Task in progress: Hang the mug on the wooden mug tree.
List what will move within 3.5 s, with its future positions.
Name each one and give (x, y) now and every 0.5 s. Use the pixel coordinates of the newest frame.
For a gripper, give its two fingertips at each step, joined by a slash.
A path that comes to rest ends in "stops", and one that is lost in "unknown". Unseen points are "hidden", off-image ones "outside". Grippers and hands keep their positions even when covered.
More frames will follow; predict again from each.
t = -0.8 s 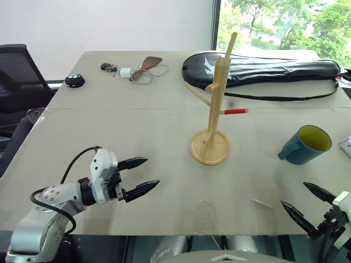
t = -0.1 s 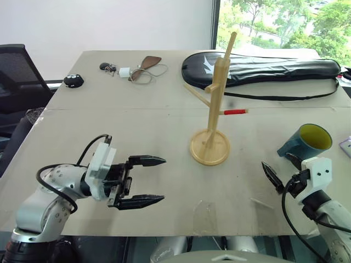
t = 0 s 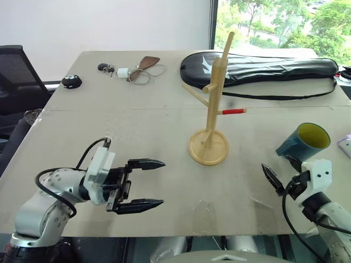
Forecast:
teal mug with yellow interior: (303, 142) (302, 142) (295, 129) (289, 116) (269, 105) (263, 110) (251, 108) (238, 124)
left gripper: (166, 164)/(164, 201) (163, 162)/(162, 200) (161, 153)/(163, 191) (159, 144)/(164, 181) (158, 147)/(164, 188) (158, 151)/(166, 196) (157, 156)/(164, 200) (140, 145)/(143, 178)
right gripper: (261, 163)/(285, 155) (263, 155)/(287, 149) (262, 141)/(278, 137) (262, 127)/(270, 126) (248, 124)/(254, 121) (244, 132)/(251, 129) (233, 133)/(240, 129) (220, 141)/(228, 126)

